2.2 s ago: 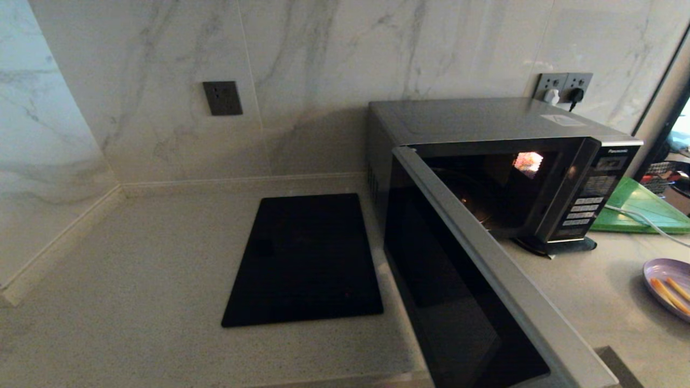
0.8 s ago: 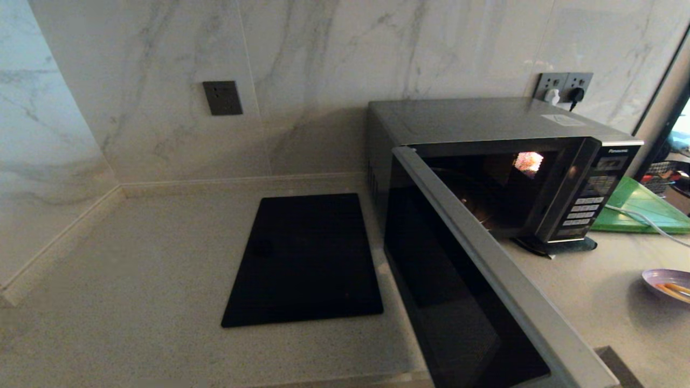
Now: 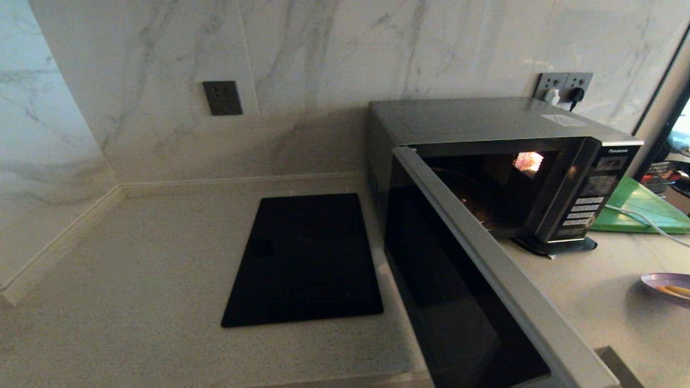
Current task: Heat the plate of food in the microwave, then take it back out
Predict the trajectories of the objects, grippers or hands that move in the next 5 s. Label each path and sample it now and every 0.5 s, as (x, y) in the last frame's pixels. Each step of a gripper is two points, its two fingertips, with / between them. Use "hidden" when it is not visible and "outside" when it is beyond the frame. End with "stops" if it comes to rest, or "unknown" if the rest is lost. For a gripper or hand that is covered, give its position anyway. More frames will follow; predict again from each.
purple plate of fries: (689, 291) (688, 287) (683, 281) (674, 294) (671, 308) stops

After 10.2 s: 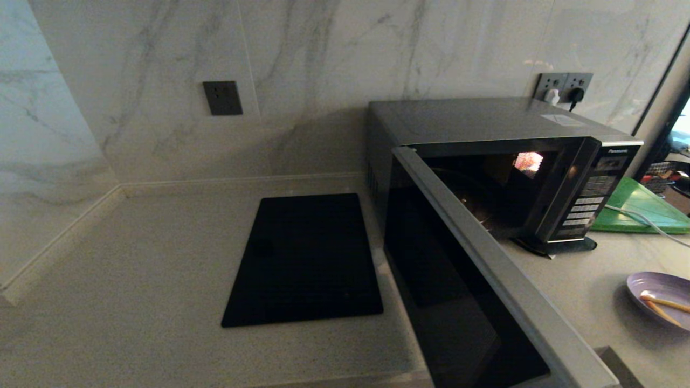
purple plate of fries: (678, 304) (680, 306) (684, 300) (675, 280) (660, 266) (615, 253) (572, 237) (531, 220) (497, 210) (475, 207) (464, 204)
robot's right gripper: outside outside outside outside outside (682, 276)/(683, 277) (610, 261)/(611, 262) (568, 237)/(569, 238) (536, 228)/(537, 229) (507, 221)/(508, 221) (497, 219)/(497, 220)

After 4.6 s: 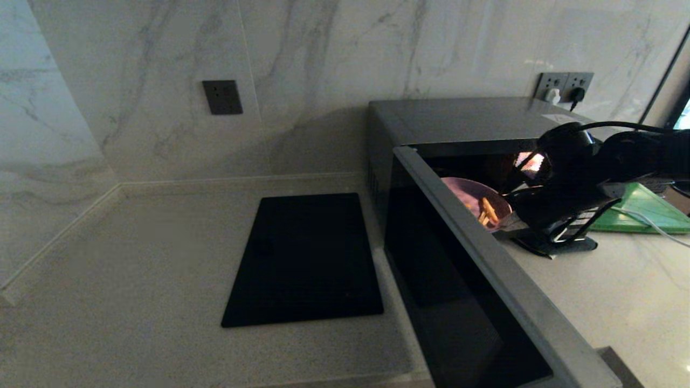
robot's right gripper: (504, 221)/(505, 222) (495, 218)/(496, 219) (495, 217)/(497, 219) (488, 204)/(507, 223) (509, 187)/(540, 215) (609, 205)/(664, 230) (669, 205)/(671, 206) (626, 194)/(628, 195) (552, 153)/(553, 153) (532, 242)/(534, 241) (578, 326)/(579, 324)

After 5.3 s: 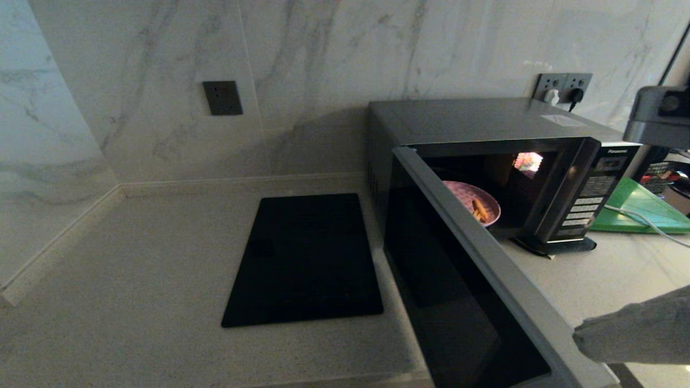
black and silver microwave door: (477, 295) (477, 295) (477, 295) (490, 293) (507, 285) (517, 271) (525, 254) (525, 232) (514, 216) (499, 201) (498, 201)
robot's right gripper: (573, 338)/(574, 336) (511, 367)/(513, 365) (485, 349)/(487, 347) (498, 305)/(500, 304) (518, 274)/(520, 273) (542, 259)/(545, 259) (582, 238)/(584, 238) (603, 213)/(605, 213) (582, 182)/(584, 183) (579, 167)/(580, 168) (568, 159)/(569, 159)

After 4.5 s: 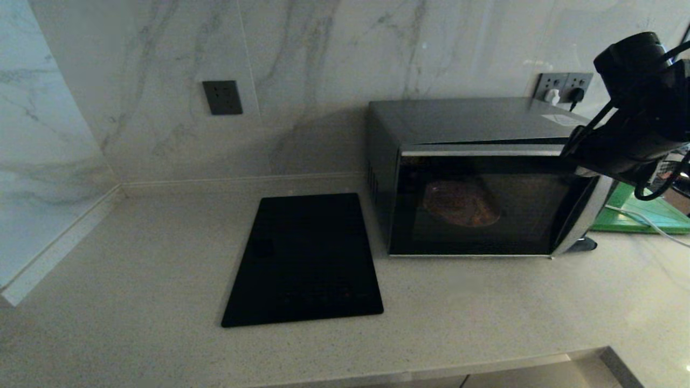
robot's right gripper: (579, 169)/(580, 169) (570, 160)/(571, 160) (559, 156)/(560, 157) (560, 156)/(561, 156) (563, 154)/(564, 155) (637, 155)/(638, 156) (676, 178)/(677, 179) (637, 206)/(638, 207) (603, 221)/(604, 222) (580, 235)/(580, 236) (570, 230)/(570, 231)

